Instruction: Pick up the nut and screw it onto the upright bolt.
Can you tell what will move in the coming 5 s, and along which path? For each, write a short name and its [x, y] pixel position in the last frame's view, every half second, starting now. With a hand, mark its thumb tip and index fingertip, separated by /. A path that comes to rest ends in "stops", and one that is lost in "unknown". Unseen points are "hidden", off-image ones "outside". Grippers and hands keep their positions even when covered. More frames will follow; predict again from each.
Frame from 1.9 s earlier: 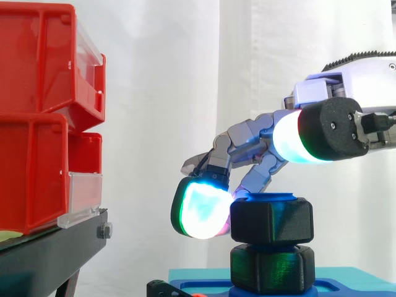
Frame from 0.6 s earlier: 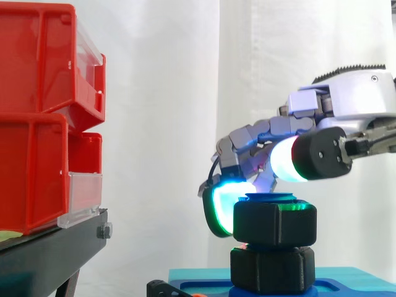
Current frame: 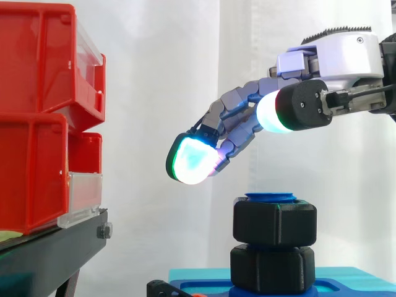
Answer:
five-fingered robot hand: [258, 114]/[187, 183] [265, 114]/[184, 192] [271, 128]/[189, 208] [277, 142]/[194, 225] [285, 159]/[207, 241] [287, 172]/[217, 249] [283, 173]/[234, 250] [276, 161]/[243, 246] [267, 132]/[226, 218] [266, 125]/[214, 217] [268, 125]/[205, 223]

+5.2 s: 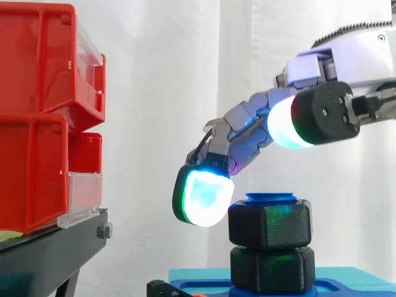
five-fingered robot hand: [269, 124]/[201, 225] [270, 139]/[205, 236] [266, 143]/[215, 236] [262, 145]/[238, 235] [259, 137]/[224, 227] [254, 113]/[194, 199] [261, 96]/[185, 196] [264, 106]/[184, 207] [266, 116]/[183, 219] [270, 121]/[191, 231] [273, 127]/[201, 237]

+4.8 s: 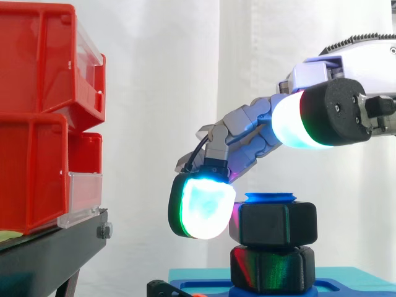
five-fingered robot hand: [273, 122]/[199, 238] [272, 134]/[205, 235] [268, 120]/[213, 216] [264, 107]/[221, 197] [261, 95]/[218, 180] [259, 88]/[176, 172] [252, 86]/[158, 182] [255, 123]/[162, 220] [266, 145]/[175, 245] [281, 156]/[188, 260] [277, 162]/[195, 260]

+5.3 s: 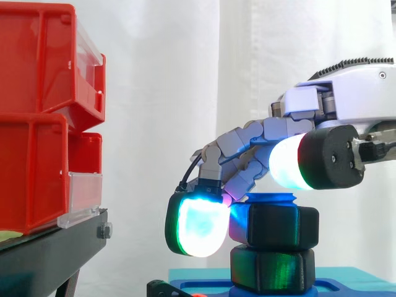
five-fingered robot hand: [270, 163]/[196, 256] [271, 163]/[202, 253] [268, 150]/[200, 234] [265, 136]/[198, 215] [267, 124]/[197, 206] [276, 113]/[199, 212] [285, 128]/[205, 230] [287, 151]/[207, 246] [283, 156]/[224, 245] [279, 161]/[240, 244] [269, 147]/[231, 224]

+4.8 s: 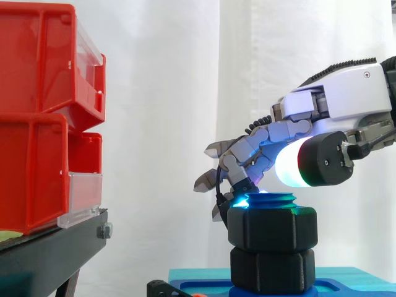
five-fingered robot hand: [276, 165]/[255, 240] [259, 119]/[195, 199] [265, 114]/[194, 204] [272, 122]/[199, 214] [279, 131]/[203, 225] [279, 137]/[212, 229] [277, 144]/[225, 227] [275, 150]/[241, 225] [264, 135]/[240, 208] [256, 113]/[186, 182] [270, 123]/[186, 206]

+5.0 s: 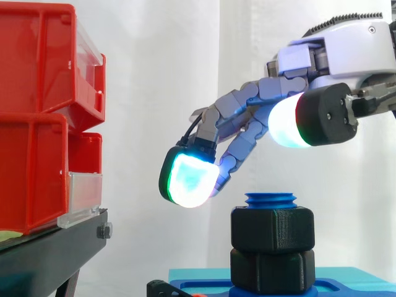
five-fingered robot hand: [270, 123]/[186, 206] [271, 129]/[189, 214] [273, 135]/[192, 222] [274, 142]/[195, 230] [277, 145]/[199, 234] [281, 147]/[204, 238] [284, 150]/[208, 243] [287, 163]/[219, 246] [285, 177]/[244, 247] [281, 162]/[249, 235] [277, 139]/[248, 218]

